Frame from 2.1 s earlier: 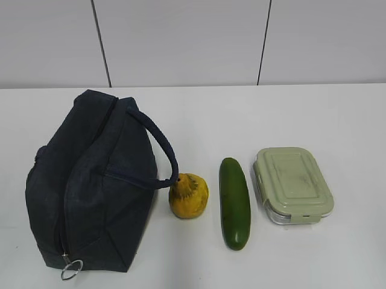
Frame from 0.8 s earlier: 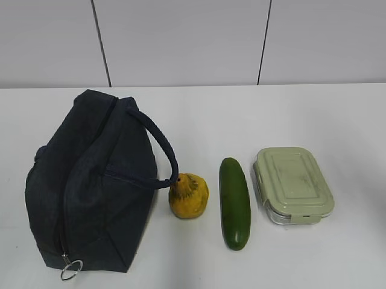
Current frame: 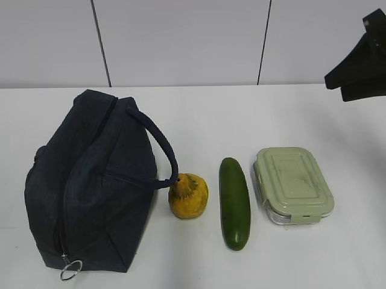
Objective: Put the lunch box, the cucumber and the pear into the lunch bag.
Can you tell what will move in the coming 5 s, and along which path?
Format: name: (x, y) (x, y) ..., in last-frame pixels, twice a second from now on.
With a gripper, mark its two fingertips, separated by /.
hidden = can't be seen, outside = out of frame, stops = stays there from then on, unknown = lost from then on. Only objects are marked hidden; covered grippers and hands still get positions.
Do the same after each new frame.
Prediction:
robot's right gripper: (330, 83)/(344, 95) (345, 112)/(358, 120) (345, 154)/(356, 163) (341, 169)/(350, 178) (334, 157)/(343, 168) (327, 162)/(345, 181) (334, 179)/(350, 191) (320, 170)/(336, 183) (311, 174)/(325, 188) (306, 174)/(319, 188) (305, 175)/(318, 189)

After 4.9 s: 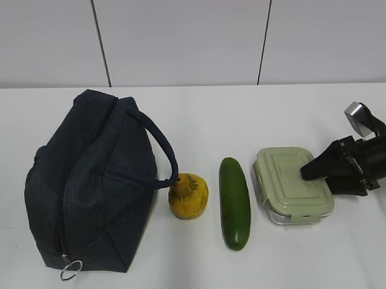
dark blue lunch bag: (92, 184) (92, 184) (92, 184) (92, 184) (92, 184) (92, 184) (92, 184) (92, 184) (92, 184) (94, 184) (101, 180)
green-lidded lunch box: (293, 185) (293, 185) (289, 186) (287, 187) stops
robot's left gripper: outside outside outside outside outside outside outside outside (19, 159)/(37, 152) (49, 177)/(59, 173) (62, 171)/(62, 171)
robot's right gripper: (305, 175)/(318, 189) (305, 174)/(318, 188) (298, 178)/(309, 189) stops

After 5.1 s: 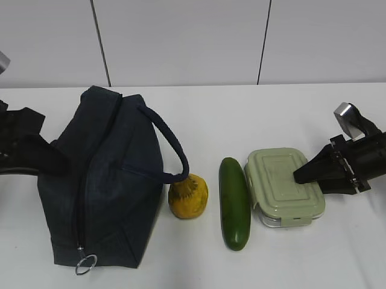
dark blue lunch bag: (103, 179) (118, 180) (118, 180) (118, 180) (118, 180) (121, 175) (128, 166) (133, 161) (132, 162) (128, 167) (128, 169)
green-lidded lunch box: (285, 187) (287, 184) (293, 168) (288, 149) (260, 124) (219, 86) (180, 48) (146, 46) (129, 58) (146, 108) (167, 142)
yellow pear: (188, 196) (188, 196) (188, 196) (188, 196) (188, 196) (190, 196) (193, 196) (195, 196) (195, 196) (194, 196) (197, 196)
robot's left gripper: (65, 167)/(65, 167) (89, 174)/(89, 174) (90, 173)/(90, 173) (90, 173)/(90, 173) (90, 173)/(91, 173) (90, 173)/(91, 172) (94, 152)/(95, 152) (101, 141)/(102, 141) (101, 141)/(101, 141) (97, 147)/(98, 147) (93, 152)/(93, 152)
robot's right gripper: (299, 179)/(307, 188) (301, 175)/(310, 184) (306, 158)/(316, 168) (308, 136)/(318, 148) (272, 116)/(281, 129) (227, 78)/(235, 95) (206, 38)/(214, 58) (172, 30)/(180, 54) (157, 48)/(167, 68) (166, 99)/(178, 112) (182, 132)/(197, 141)

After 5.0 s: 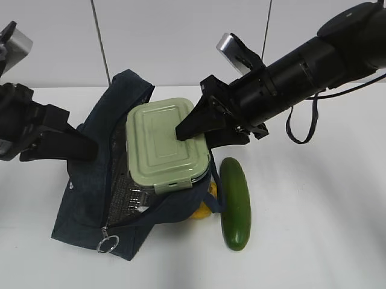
green-lidded lunch box: (168, 145) (168, 136) (139, 152) (134, 164) (133, 172) stops
green cucumber: (235, 204) (237, 204) (237, 204) (237, 204) (237, 204) (237, 204) (237, 204) (237, 204) (237, 204) (241, 207) (253, 194)
robot's right gripper: (182, 133)/(197, 142) (178, 124)/(195, 131) (146, 139)/(165, 143) (141, 144)/(164, 146) (153, 105)/(179, 102) (210, 40)/(236, 34) (257, 128)/(284, 120) (227, 173)/(259, 164) (222, 201)/(253, 192) (224, 205)/(250, 198) (238, 195)/(259, 187)

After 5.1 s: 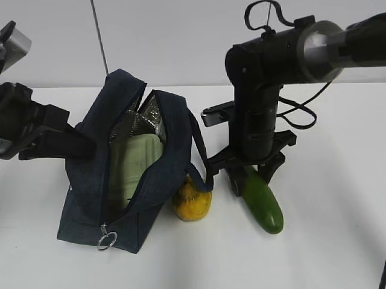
green cucumber: (255, 191) (252, 120) (173, 92) (135, 122) (127, 151) hidden hidden hidden hidden hidden hidden
robot's right gripper: (240, 190)/(261, 181) (238, 119)/(260, 111) (160, 85)/(183, 87) (124, 113)/(146, 119) (121, 122)/(147, 129) (128, 104)/(155, 107) (184, 76)/(207, 68) (227, 132)/(246, 122) (227, 212)/(244, 198) (213, 214)/(230, 201) (205, 227)/(220, 215)

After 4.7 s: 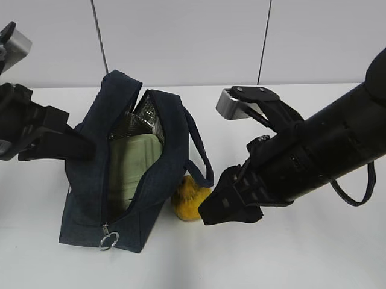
robot's right gripper: (205, 213)/(223, 203) (202, 231)/(215, 219) (194, 221)/(206, 205) (195, 217)/(205, 199) (186, 225)/(195, 205) (185, 202)/(194, 183) (187, 199)/(198, 177) (181, 194)/(192, 170) (176, 192)/(188, 170) (178, 185)/(185, 171) (182, 186)/(188, 173)

